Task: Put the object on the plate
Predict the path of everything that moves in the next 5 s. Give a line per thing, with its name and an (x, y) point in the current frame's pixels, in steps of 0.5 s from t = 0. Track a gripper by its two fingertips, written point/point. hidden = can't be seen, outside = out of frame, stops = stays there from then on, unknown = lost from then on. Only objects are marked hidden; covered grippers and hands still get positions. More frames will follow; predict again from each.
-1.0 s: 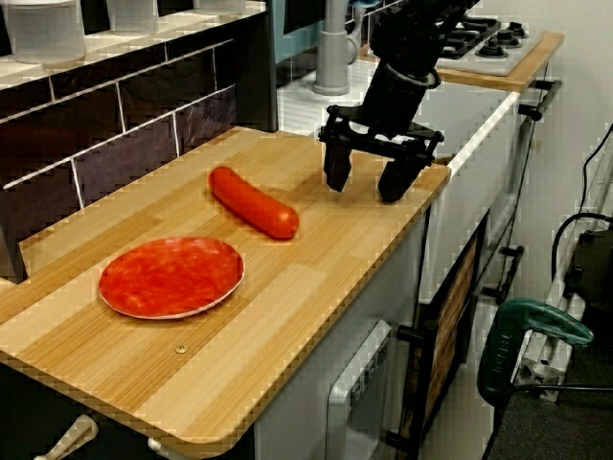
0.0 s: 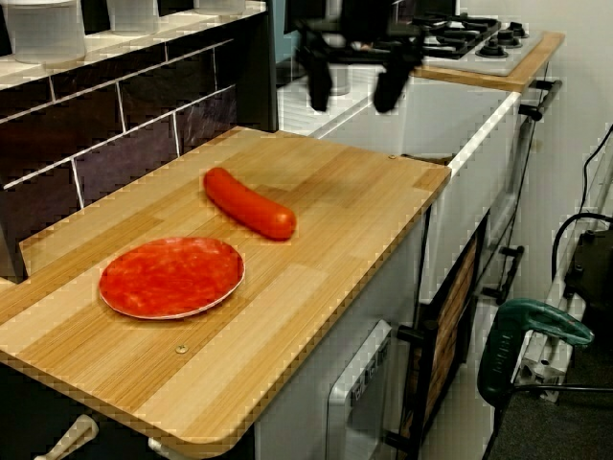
red toy sausage: (249, 205) (249, 205) (250, 205) (250, 205) (251, 204) (240, 178) (229, 152) (219, 126) (206, 163) (196, 210) (194, 232)
black robot gripper: (320, 109)/(382, 111) (291, 140)/(349, 135) (262, 170)/(315, 159) (239, 199)/(288, 182) (244, 222)/(289, 203) (233, 204)/(278, 185) (222, 186)/(266, 167) (210, 168)/(254, 149) (199, 207)/(243, 187) (190, 253)/(234, 232) (189, 272)/(233, 249)

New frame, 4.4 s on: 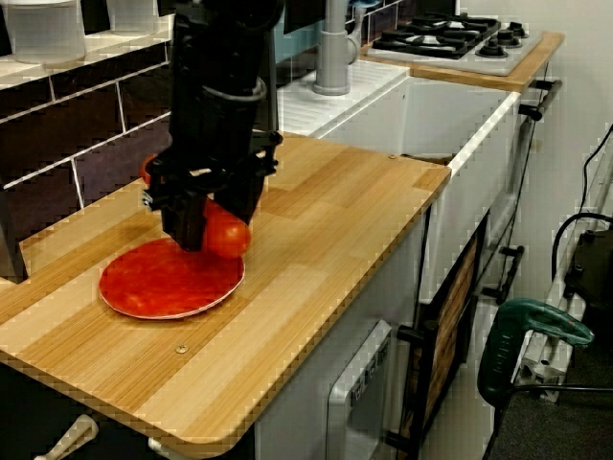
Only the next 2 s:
red toy sausage: (196, 206) (194, 228) (192, 249) (187, 262) (179, 268)
black robot gripper: (191, 249)/(235, 228) (189, 268)/(233, 245) (187, 287)/(232, 262) (176, 295)/(226, 268) (158, 295)/(216, 265)

